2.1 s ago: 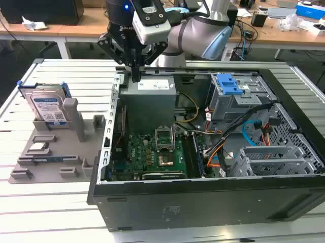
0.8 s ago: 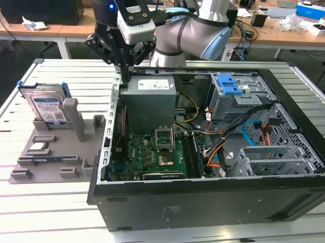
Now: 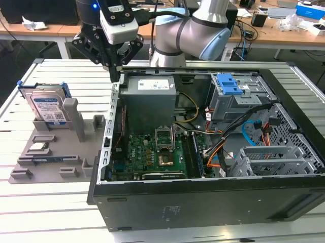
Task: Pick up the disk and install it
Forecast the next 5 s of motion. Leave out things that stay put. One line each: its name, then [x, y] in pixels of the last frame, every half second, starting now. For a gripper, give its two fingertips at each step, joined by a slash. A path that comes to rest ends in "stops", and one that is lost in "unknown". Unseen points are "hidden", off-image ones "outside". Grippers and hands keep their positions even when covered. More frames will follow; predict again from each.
gripper: [122, 88]/[121, 88] [117, 88]/[117, 88] [114, 89]/[114, 89] [111, 89]/[111, 89] [108, 89]/[107, 89] [103, 89]/[103, 89] [99, 89]/[99, 89] [93, 90]/[93, 90] [88, 90]/[88, 90] [82, 90]/[82, 90] [77, 91]/[76, 91]

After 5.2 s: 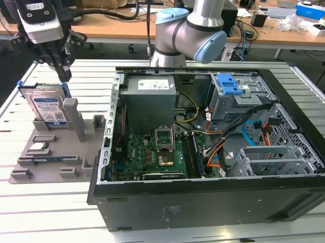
gripper: [75, 91]/[75, 91] [70, 91]/[69, 91] [64, 91]/[64, 91] [57, 92]/[57, 92] [53, 92]/[52, 92] [45, 92]/[45, 92] [39, 93]/[39, 93] [35, 93]/[35, 93] [30, 93]/[30, 93] [25, 94]/[25, 94] [20, 94]/[20, 94]

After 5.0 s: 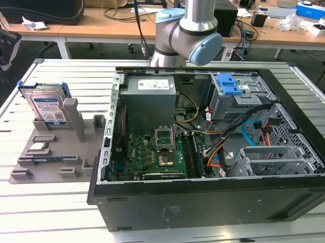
gripper: [20, 94]/[20, 94] [18, 94]/[17, 94] [15, 93]/[15, 93] stops

